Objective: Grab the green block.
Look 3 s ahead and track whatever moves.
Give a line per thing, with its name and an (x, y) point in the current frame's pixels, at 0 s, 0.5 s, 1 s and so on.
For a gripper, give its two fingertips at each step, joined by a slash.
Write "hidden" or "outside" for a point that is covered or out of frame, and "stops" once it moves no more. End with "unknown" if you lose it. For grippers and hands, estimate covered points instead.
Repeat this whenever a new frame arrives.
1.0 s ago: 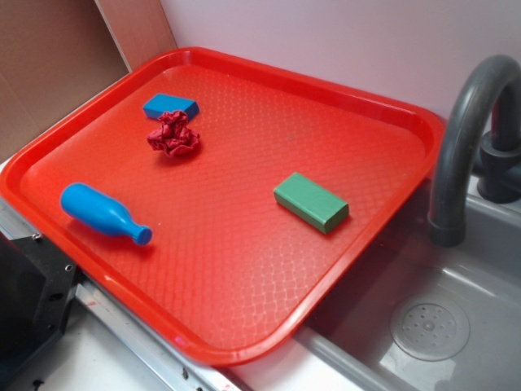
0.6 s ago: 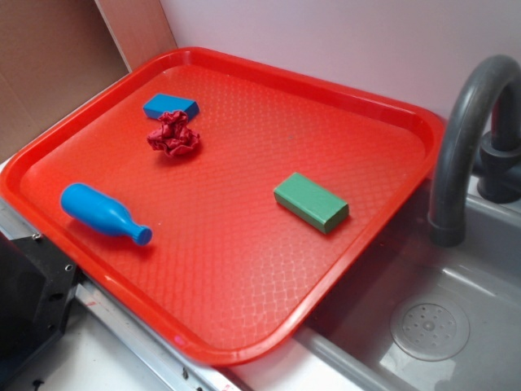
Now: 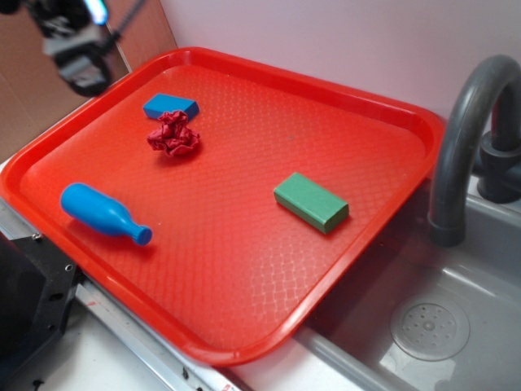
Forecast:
green block: (311, 202) (311, 202) (311, 202) (311, 202) (311, 202) (320, 197) (269, 156)
robot's right gripper: (109, 30)/(112, 78) (236, 62)/(213, 125) (300, 110)/(263, 156) (325, 158)/(280, 193) (332, 189)/(286, 226) (334, 216)/(298, 246) (270, 154)/(247, 188)

